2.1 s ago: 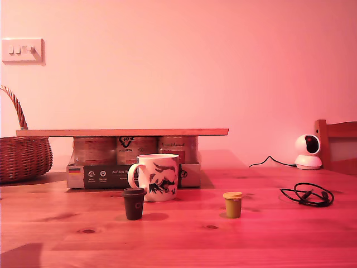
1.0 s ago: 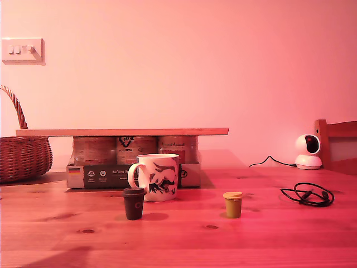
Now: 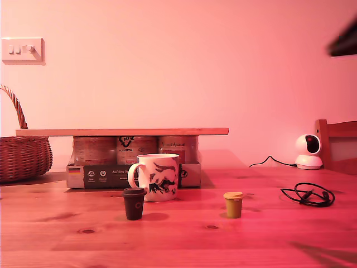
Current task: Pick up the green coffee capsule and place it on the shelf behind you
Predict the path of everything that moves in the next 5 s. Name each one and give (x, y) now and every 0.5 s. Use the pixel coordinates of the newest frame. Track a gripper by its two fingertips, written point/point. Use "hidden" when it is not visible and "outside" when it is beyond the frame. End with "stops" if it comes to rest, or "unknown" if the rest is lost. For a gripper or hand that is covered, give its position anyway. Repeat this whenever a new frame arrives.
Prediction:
green coffee capsule: (233, 204) (233, 204) (233, 204) (233, 204) (233, 204) (233, 204) (233, 204) (234, 203) (230, 187) (214, 131) (212, 80)
black robot gripper: (327, 50)/(331, 55) (282, 116)/(299, 122) (256, 154)/(276, 157) (241, 170)/(261, 167) (238, 205)/(256, 196) (232, 215)/(249, 205) (223, 214)/(239, 206) (224, 211)/(235, 206) (219, 195)/(230, 191) (203, 141)/(214, 137) (202, 89)/(212, 88)

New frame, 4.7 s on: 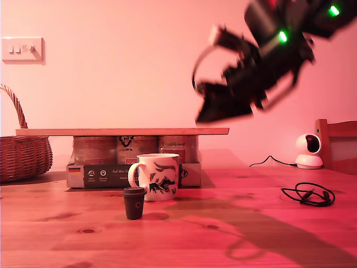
green coffee capsule: (206, 112) (215, 58) (203, 68) (194, 81) (194, 108) (194, 119) (194, 119) (194, 119) (192, 120) (190, 120) (187, 121)
black robot gripper: (196, 122)/(206, 119) (206, 66)/(216, 67) (195, 76)/(204, 76) (186, 88)/(196, 89) (186, 114)/(196, 114) (187, 125)/(197, 126) (182, 125)/(199, 125) (181, 110)/(195, 112) (175, 77)/(191, 81) (176, 64)/(187, 67) (183, 45)/(188, 47)

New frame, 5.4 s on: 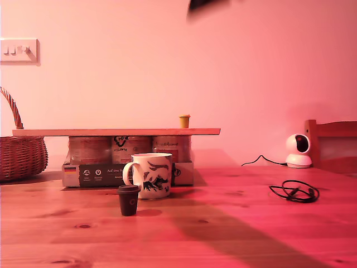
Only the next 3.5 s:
black robot gripper: (187, 15)/(190, 17) outside (189, 0)/(191, 0) (189, 55)/(191, 56) (219, 51)/(221, 53) (273, 59)/(275, 61) (313, 60)/(314, 64) (316, 55)/(317, 60)

